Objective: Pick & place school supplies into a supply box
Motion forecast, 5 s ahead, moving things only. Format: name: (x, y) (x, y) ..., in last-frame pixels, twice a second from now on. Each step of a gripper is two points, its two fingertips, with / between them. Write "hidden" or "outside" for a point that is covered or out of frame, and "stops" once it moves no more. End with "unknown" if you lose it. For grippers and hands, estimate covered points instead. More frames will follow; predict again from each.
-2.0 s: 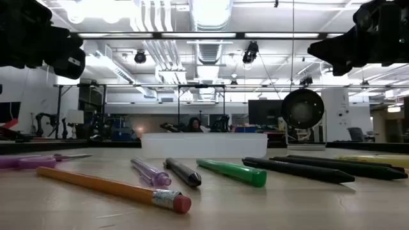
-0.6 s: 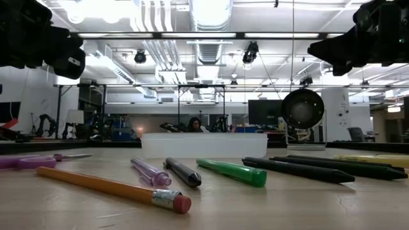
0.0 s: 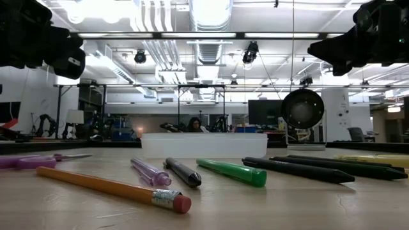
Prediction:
robot's right gripper: (307, 49)/(306, 51) (307, 49)/(306, 51) (307, 49)/(306, 51) (307, 49)/(306, 51) (307, 49)/(306, 51) (307, 44)/(306, 47) (307, 34)/(305, 37) (296, 18)/(295, 22) (301, 30)/(302, 34) (315, 42)/(318, 45) (328, 54)/(333, 56)

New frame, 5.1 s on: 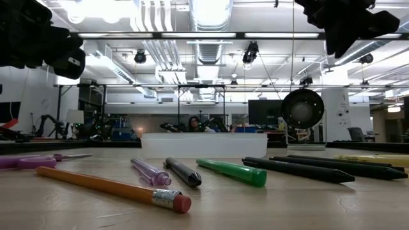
robot's right gripper: (331, 56)/(336, 58) (350, 64)/(356, 65) (375, 84)/(382, 84) (405, 100)/outside outside outside outside outside outside outside (359, 145)/(359, 145)

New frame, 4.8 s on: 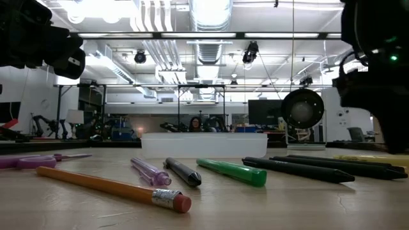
red scissors: hidden (328, 130) (277, 106) (243, 98) (225, 100) (212, 112) (206, 123) hidden hidden hidden hidden
robot's right gripper: (394, 153)/(394, 153) (319, 130)/(319, 130) (272, 108)/(272, 108) (240, 100)/(240, 100) (220, 87)/(220, 87) (207, 119)/(207, 119) (205, 124)/(205, 124) (206, 125)/(206, 124) (209, 127)/(209, 127) (209, 128)/(209, 125) (213, 120)/(213, 118)

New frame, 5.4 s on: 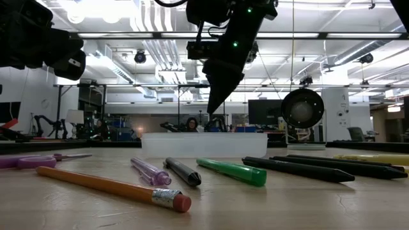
robot's right gripper: (209, 113)/(210, 112) (242, 113)/(244, 112) (254, 97)/(257, 97) (259, 90)/(262, 92) (259, 90)/(264, 91) (272, 96)/(277, 97) (302, 113)/(308, 113) (334, 111)/(341, 111) (350, 138)/(357, 138) (354, 152)/(361, 152) (356, 158)/(363, 158)

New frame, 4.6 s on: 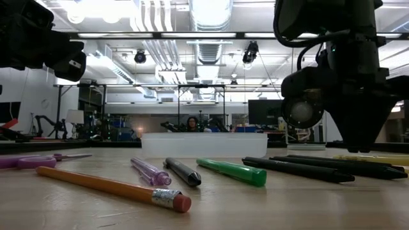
yellow scissors: (381, 160) (382, 160) (383, 160) (383, 160) (383, 160) (383, 159) (371, 145) (336, 130) (275, 112) (226, 117) hidden
robot's right gripper: (355, 154)/(362, 153) (357, 161)/(364, 161) (365, 165)/(372, 165) (365, 166)/(372, 166) (372, 169)/(379, 169) (381, 175)/(386, 174) (375, 161)/(375, 161) (301, 121)/(301, 121) (251, 105)/(251, 105) (204, 118)/(204, 118) (194, 135)/(194, 135)

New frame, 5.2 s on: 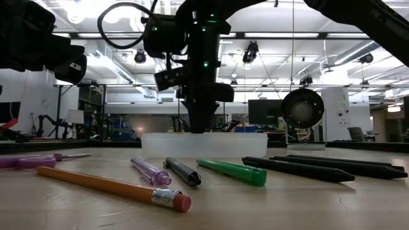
robot's right gripper: (196, 139)/(196, 139) (202, 145)/(202, 145) (203, 145)/(203, 145) (203, 146)/(202, 144) (205, 133)/(206, 131) (209, 108)/(214, 107) (216, 96)/(223, 95) (227, 83)/(236, 82) (288, 93)/(297, 91) (307, 113)/(319, 111) (303, 122)/(313, 121)

